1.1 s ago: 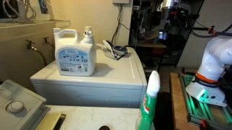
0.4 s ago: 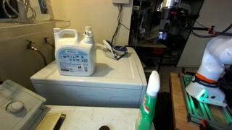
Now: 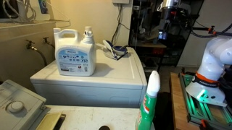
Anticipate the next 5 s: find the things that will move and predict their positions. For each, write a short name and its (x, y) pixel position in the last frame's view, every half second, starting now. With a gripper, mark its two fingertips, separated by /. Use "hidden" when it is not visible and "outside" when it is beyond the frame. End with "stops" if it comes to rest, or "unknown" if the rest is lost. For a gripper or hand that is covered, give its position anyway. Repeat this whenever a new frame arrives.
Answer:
small blue bowl: (120, 50) (120, 50) (120, 50) (120, 50) (120, 50) (120, 50) (120, 50) (120, 50) (121, 47) (125, 43) (128, 49)
gripper: (164, 40)/(160, 39) (143, 32)/(138, 32) (128, 32)/(123, 35) (126, 36)/(120, 38) (125, 45)/(120, 47) (121, 46)/(118, 48) (119, 48)/(117, 49) (118, 50)/(117, 50) (118, 48)/(118, 48) (121, 41)/(121, 42) (124, 48)/(124, 48)

